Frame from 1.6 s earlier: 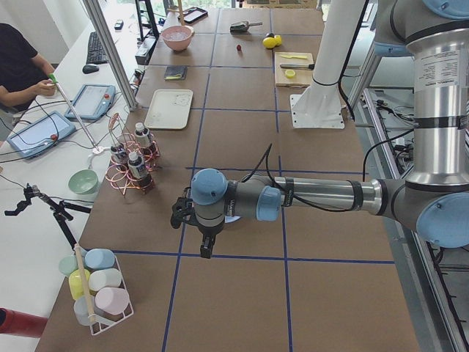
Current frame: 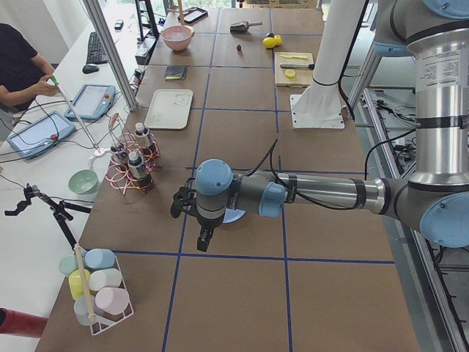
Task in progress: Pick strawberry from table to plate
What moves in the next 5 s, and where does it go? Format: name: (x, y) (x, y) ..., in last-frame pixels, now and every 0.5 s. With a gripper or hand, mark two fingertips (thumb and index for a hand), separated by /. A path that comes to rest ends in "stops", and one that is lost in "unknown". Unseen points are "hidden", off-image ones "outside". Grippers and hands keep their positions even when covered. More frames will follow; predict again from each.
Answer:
blue plate: (224, 202) (224, 202) (224, 202) (224, 202) (224, 202) (224, 202) (224, 202) (224, 202) (224, 202) (226, 185) (230, 154)
robot's left gripper: (204, 246)/(213, 221) (204, 241)/(215, 218) (214, 239)/(224, 218) (222, 237)/(229, 218) (222, 234)/(227, 216) (220, 231)/(224, 217) (218, 230)/(222, 217) (217, 229)/(221, 216) (216, 227)/(220, 217) (218, 221)/(218, 220) (214, 194)/(214, 192)

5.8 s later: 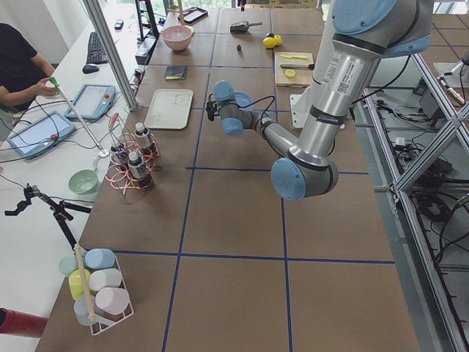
robot's left gripper: (235, 123)/(235, 123) (244, 118)/(244, 117) (244, 120)/(244, 120) (243, 121)/(243, 120) (243, 122)/(242, 119) (242, 125)/(241, 113) (240, 122)/(239, 110) (232, 126)/(231, 114) (229, 131)/(228, 119) stops
robot's right gripper: (243, 14)/(239, 9) (243, 14)/(239, 10) (243, 14)/(239, 10) (243, 14)/(239, 10) (243, 15)/(239, 10) (242, 17)/(238, 13) (241, 32)/(240, 26) (241, 45)/(241, 39) (242, 51)/(242, 44) (240, 54)/(239, 47) (240, 53)/(239, 50)

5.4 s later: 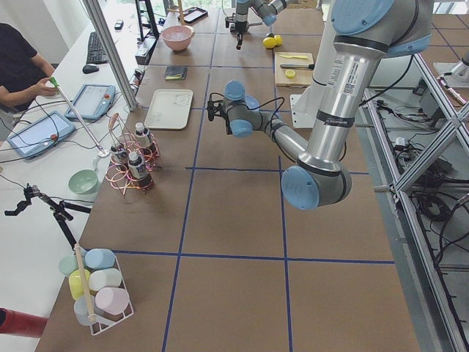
red strawberry: (239, 48) (240, 65) (241, 79) (241, 89) (241, 99) (242, 106) stops
robot's left gripper: (228, 133)/(228, 120) (228, 136)/(228, 122) (226, 149)/(228, 136) (221, 170)/(226, 156) (217, 176)/(223, 160) (217, 175)/(223, 160) (217, 175)/(223, 159) (217, 175)/(223, 159) (217, 177)/(223, 161) (216, 191)/(225, 175) (196, 216)/(211, 197)
robot's right gripper: (239, 51)/(239, 49) (237, 63)/(237, 60) (242, 87)/(243, 85) (242, 105)/(244, 102) (242, 110)/(244, 107) (242, 111)/(243, 107) (241, 111)/(243, 108) (241, 112)/(243, 107) (237, 105)/(242, 97) (231, 67)/(235, 60) (234, 33)/(234, 26)

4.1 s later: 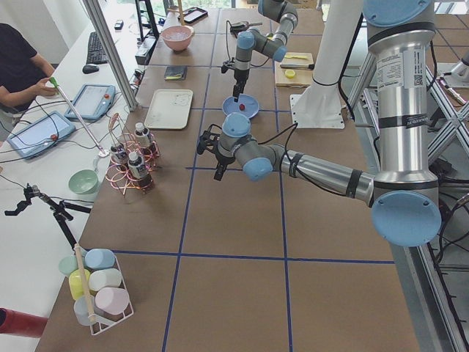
robot's left gripper: (218, 179)/(224, 163) (213, 194)/(223, 178) (192, 218)/(207, 199) (183, 230)/(198, 207) (199, 249)/(208, 223) (205, 246)/(213, 221) (208, 243)/(216, 218) (206, 245)/(215, 220) (207, 250)/(215, 225) (213, 253)/(217, 227) (215, 253)/(221, 228)
robot's right gripper: (235, 100)/(240, 92) (231, 60)/(235, 53) (234, 27)/(233, 20) (238, 13)/(236, 8) (243, 13)/(240, 7) stops

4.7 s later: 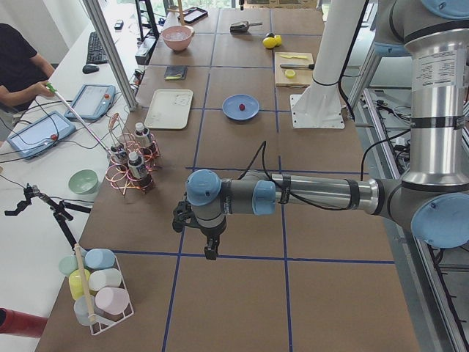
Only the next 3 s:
hand on the left: (48, 82)/(54, 93) (45, 84)/(52, 93) (42, 85)/(50, 93) (39, 86)/(46, 92) (36, 87)/(41, 91) stops
hand on the right: (50, 78)/(53, 82) (48, 82)/(52, 86) (47, 86)/(51, 91) (45, 88)/(49, 94) (44, 89)/(47, 95) stops

